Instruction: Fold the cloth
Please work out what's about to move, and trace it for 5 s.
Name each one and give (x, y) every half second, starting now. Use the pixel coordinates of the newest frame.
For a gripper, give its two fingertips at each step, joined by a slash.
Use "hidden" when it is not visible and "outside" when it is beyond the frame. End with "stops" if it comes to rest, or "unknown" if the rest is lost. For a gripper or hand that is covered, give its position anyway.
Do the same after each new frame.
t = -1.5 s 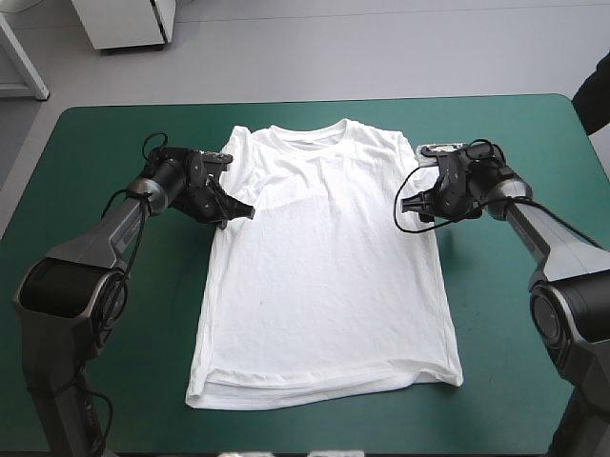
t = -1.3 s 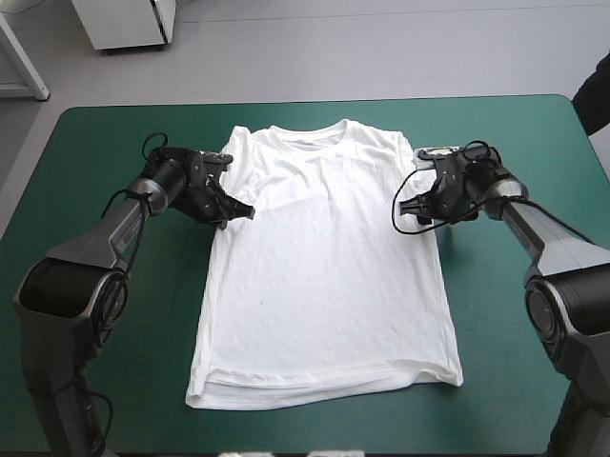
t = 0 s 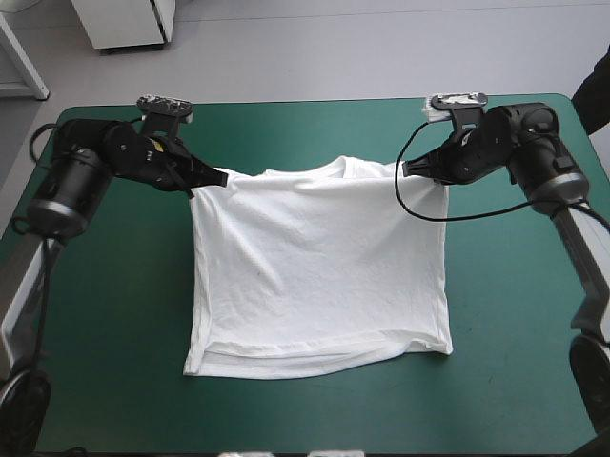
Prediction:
white T-shirt: (319, 266) (323, 220) (307, 179) (327, 138) (333, 154) (341, 187) (340, 224) (332, 259) (330, 273) stops
left gripper: (212, 182)/(212, 176) (178, 159)/(177, 145) (174, 90)/(172, 76) (221, 41)/(218, 30) (233, 99)/(231, 92) (243, 189)/(241, 182) (235, 268)/(234, 262) (216, 330)/(216, 324) (206, 359)/(208, 345) (189, 293)/(195, 272) (177, 255)/(190, 223)
right gripper: (427, 175)/(427, 169) (447, 133)/(447, 123) (451, 95)/(451, 82) (427, 40)/(427, 28) (436, 103)/(436, 95) (443, 191)/(443, 185) (445, 263)/(445, 258) (446, 319)/(445, 313) (442, 338)/(442, 323) (480, 288)/(474, 260) (477, 267)/(472, 239)

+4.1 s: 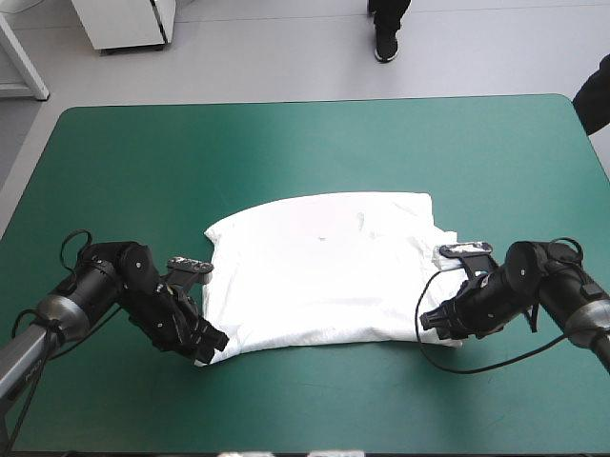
left gripper: (205, 362)/(208, 345) (182, 265)/(190, 241) (177, 254)/(190, 223) (178, 253)/(191, 223) (179, 253)/(192, 223) (179, 253)/(192, 223) (179, 254)/(193, 223) (174, 253)/(186, 222) (171, 276)/(179, 245) (178, 331)/(182, 303) (193, 359)/(194, 333)
right gripper: (440, 338)/(441, 319) (496, 267)/(488, 235) (467, 271)/(464, 246) (463, 278)/(462, 266) (438, 272)/(437, 264) (406, 264)/(405, 257) (386, 261)/(385, 251) (396, 252)/(392, 232) (431, 252)/(423, 224) (481, 287)/(472, 252) (508, 306)/(498, 267)

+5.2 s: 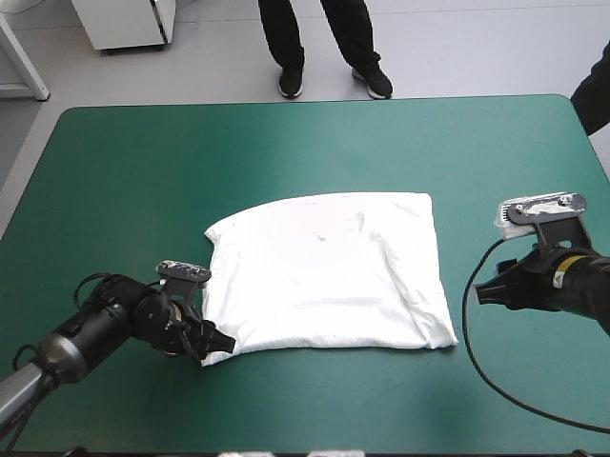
white T-shirt: (326, 274) (326, 274) (326, 274) (326, 274) (325, 274) (323, 277) (318, 260) (316, 239) (319, 223) stops
left gripper: (206, 356)/(206, 333) (213, 353)/(212, 338) (215, 351)/(215, 341) (216, 348)/(216, 344) (216, 350)/(216, 345) (212, 359)/(212, 355) (209, 321)/(209, 315) (211, 272)/(211, 266) (218, 224)/(218, 218) (227, 214)/(228, 208) (227, 230)/(230, 216)
right gripper: (508, 306)/(498, 267) (488, 338)/(480, 299) (465, 340)/(456, 305) (440, 340)/(433, 309) (437, 336)/(433, 319) (436, 322)/(434, 316) (428, 274)/(426, 268) (420, 228)/(419, 222) (412, 191)/(412, 184) (406, 185)/(406, 179) (403, 201)/(401, 186)

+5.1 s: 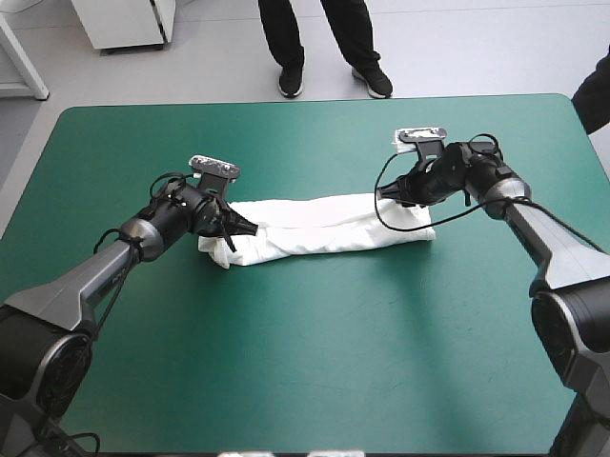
white T-shirt: (316, 227) (316, 227) (316, 227) (316, 227) (316, 227) (316, 227) (314, 225) (312, 225) (315, 218) (316, 214) (309, 216)
left gripper: (227, 233)/(230, 218) (216, 219)/(220, 202) (259, 223)/(263, 211) (303, 228)/(306, 221) (315, 229)/(318, 224) (316, 229)/(319, 225) (316, 229)/(319, 225) (316, 229)/(319, 225) (316, 232)/(319, 227) (310, 227)/(313, 222) (284, 204)/(288, 195)
right gripper: (403, 205)/(400, 187) (426, 195)/(417, 169) (445, 192)/(441, 166) (464, 188)/(466, 164) (442, 201)/(444, 177) (419, 212)/(425, 189) (398, 213)/(408, 195) (392, 214)/(398, 204) (399, 189)/(403, 182) (400, 173)/(404, 167) (379, 174)/(383, 168)

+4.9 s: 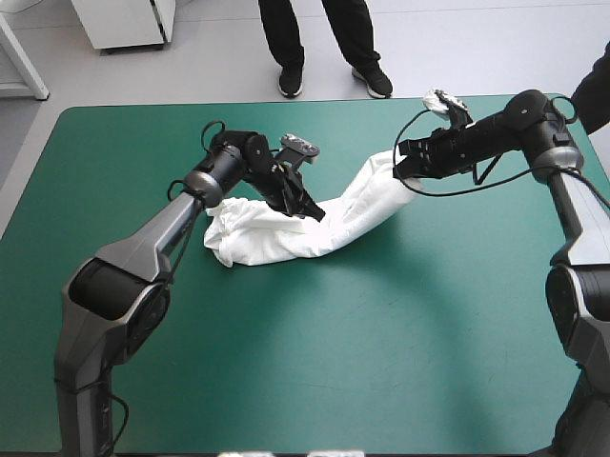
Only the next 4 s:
white T-shirt: (314, 216) (293, 218) (268, 229) (268, 229) (268, 229) (268, 229) (307, 229) (370, 229) (433, 229)
left gripper: (298, 215)/(301, 209) (241, 172)/(247, 154) (179, 181)/(186, 135) (167, 187)/(176, 136) (155, 193)/(165, 138) (150, 195)/(160, 138) stops
right gripper: (396, 173)/(399, 167) (330, 179)/(333, 173) (242, 217)/(247, 210) (277, 216)/(279, 201) (311, 215)/(311, 191) (314, 220)/(317, 198) (348, 228)/(353, 210) (413, 235)/(416, 221) (478, 242)/(480, 231)

